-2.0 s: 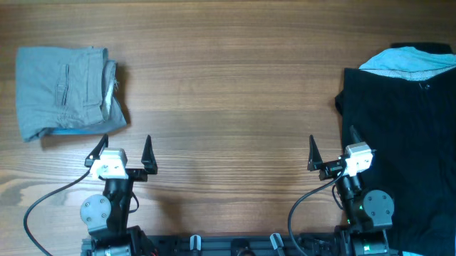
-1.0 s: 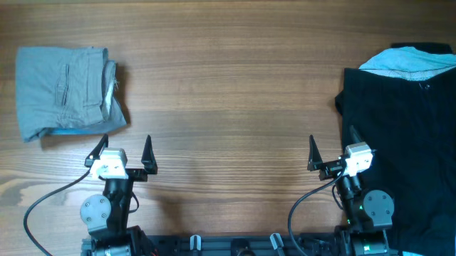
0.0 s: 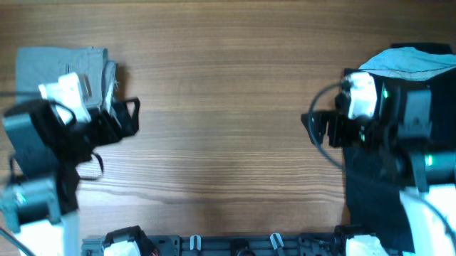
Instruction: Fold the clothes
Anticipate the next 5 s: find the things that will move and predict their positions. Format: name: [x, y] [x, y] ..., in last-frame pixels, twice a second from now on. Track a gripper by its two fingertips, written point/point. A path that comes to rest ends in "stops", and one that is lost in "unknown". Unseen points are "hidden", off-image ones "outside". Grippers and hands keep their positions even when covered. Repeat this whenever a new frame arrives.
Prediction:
black shorts: [408, 158] [408, 158] [410, 157] [361, 149] [299, 140] [286, 139] [283, 138] [260, 131] [212, 119] stops
robot's left gripper: [100, 110]/[137, 102] [92, 72]/[129, 65] [115, 78]/[144, 69] [85, 68]/[120, 63] [122, 66]/[155, 66] [237, 98]/[249, 105] [240, 108]/[240, 108] [186, 84]/[186, 84] [137, 73]/[146, 69] [157, 79]/[164, 76] [157, 79]/[164, 76]
robot's right gripper: [302, 117]/[337, 112] [333, 86]/[357, 98] [353, 90]/[353, 90] [290, 46]/[291, 46] [289, 59]/[320, 65] [318, 68]/[347, 79] [316, 72]/[346, 83] [316, 69]/[346, 80] [302, 81]/[321, 87] [304, 61]/[313, 71] [321, 64]/[331, 75]

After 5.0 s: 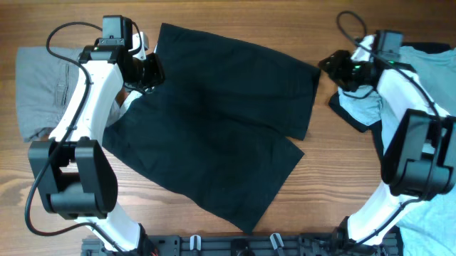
black shorts: [212, 119] [213, 118] [213, 117] [213, 117] [213, 117] [214, 117] [221, 118] [247, 117] stops
robot's left gripper: [157, 79]/[164, 76] [156, 80]/[165, 77] [156, 80]/[165, 76] [156, 80]/[165, 77] [141, 68]/[154, 64] [124, 83]/[142, 78] [121, 76]/[141, 70] [148, 91]/[164, 90] [174, 94]/[185, 95] [189, 97]/[189, 97] [182, 101]/[190, 99]
robot's right gripper: [321, 64]/[331, 75] [309, 62]/[310, 62] [318, 56]/[324, 63] [324, 25]/[330, 34] [338, 37]/[353, 49] [297, 152]/[313, 159] [318, 140]/[318, 140] [322, 103]/[333, 114] [304, 109]/[319, 117] [305, 109]/[320, 116] [311, 109]/[327, 117]

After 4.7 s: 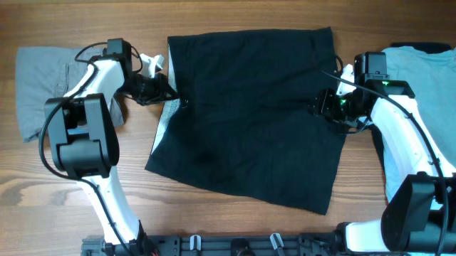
black shorts: [252, 117] [247, 117] [242, 118] [239, 118] [239, 118] [231, 119] [223, 119] [216, 118] [209, 117] stops
robot's left gripper: [177, 96]/[178, 96] [189, 100]/[189, 100] [156, 91]/[156, 91] [156, 94]/[162, 93] [170, 93]/[176, 93] [153, 92]/[153, 92] [144, 95]/[144, 95] [144, 95]/[144, 95] [126, 90]/[126, 90] stops
robot's right gripper: [309, 109]/[325, 117] [311, 109]/[327, 117] [313, 109]/[330, 116] [328, 124]/[337, 129] [328, 124]/[337, 129] [328, 124]/[337, 129] [321, 122]/[329, 126] [316, 120]/[326, 125] [315, 120]/[326, 126] [301, 120]/[316, 125] [300, 124]/[319, 126]

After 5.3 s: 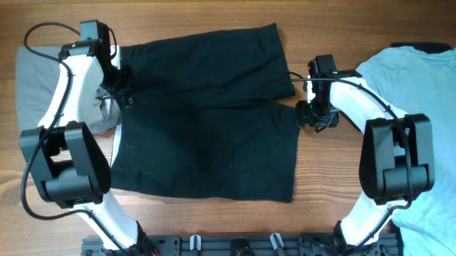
black shorts: [207, 117] [203, 118] [204, 118] [218, 116] [229, 115] [229, 115] [229, 115] [229, 115] [229, 115] [229, 110] [231, 92]
robot's left gripper: [124, 92]/[125, 92] [115, 97]/[115, 97] [106, 95]/[130, 85] [110, 82]/[138, 74] [138, 122]/[142, 120] [145, 176]/[152, 171] [144, 200]/[156, 185] [151, 188]/[151, 188] [149, 180]/[149, 180] [150, 181]/[150, 181] [148, 166]/[149, 165]
robot's right gripper: [300, 125]/[318, 125] [301, 125]/[318, 127] [276, 122]/[294, 123] [314, 110]/[314, 110] [337, 90]/[354, 99] [322, 110]/[341, 127] [323, 104]/[342, 122] [325, 124]/[352, 146] [320, 172]/[338, 190] [328, 175]/[328, 175] [361, 91]/[362, 91]

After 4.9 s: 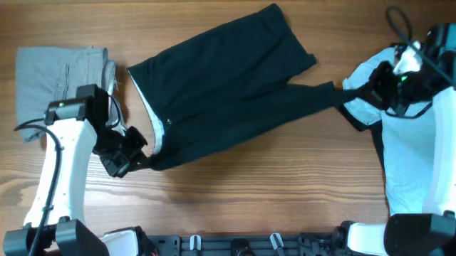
black shorts: [227, 91] [248, 97] [242, 93] [242, 94] [223, 100] [224, 103] [246, 106] [249, 108] [210, 112] [182, 109] [176, 102]
folded gray pants: [68, 92] [68, 92] [68, 92] [68, 92] [63, 90] [59, 88] stops
robot's left gripper: [150, 165]/[150, 165] [145, 169]/[145, 169] [141, 131]/[142, 131] [128, 132]/[146, 119] [144, 146]/[144, 145] [126, 124]/[135, 118] [148, 139]/[169, 126] [182, 141]/[187, 137] [186, 141]/[186, 141] [122, 78]/[123, 78] [163, 73]/[181, 68]
robot's right gripper: [358, 91]/[358, 92] [371, 72]/[371, 72] [313, 15]/[313, 16] [302, 34]/[322, 47] [293, 74]/[313, 82] [322, 128]/[322, 128] [301, 106]/[311, 111] [300, 103]/[309, 107] [299, 102]/[306, 105] [299, 98]/[307, 102] [299, 96]/[307, 100]

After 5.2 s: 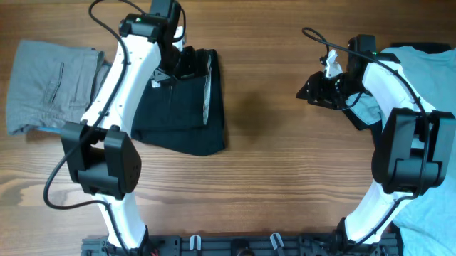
black shorts: [176, 102] [176, 102] [176, 102] [175, 102] [186, 105] [214, 108] [237, 111] [242, 113] [246, 114] [250, 112] [248, 97]
robot's left gripper: [173, 81]/[206, 74] [181, 119]/[207, 119] [183, 115]/[187, 116] [156, 81]/[177, 85] [154, 90]/[174, 94] [154, 91]/[174, 94] [152, 84]/[178, 89] [171, 81]/[187, 83] [203, 110]/[204, 110] [222, 166]/[222, 166] [177, 113]/[197, 101]
robot's right gripper: [297, 96]/[308, 101] [271, 99]/[282, 101] [243, 101]/[252, 102] [194, 106]/[213, 106] [193, 105]/[206, 106] [196, 111]/[196, 111] [270, 109]/[288, 114] [261, 128]/[268, 130] [276, 112]/[285, 115] [309, 92]/[317, 98] [287, 77]/[299, 80]

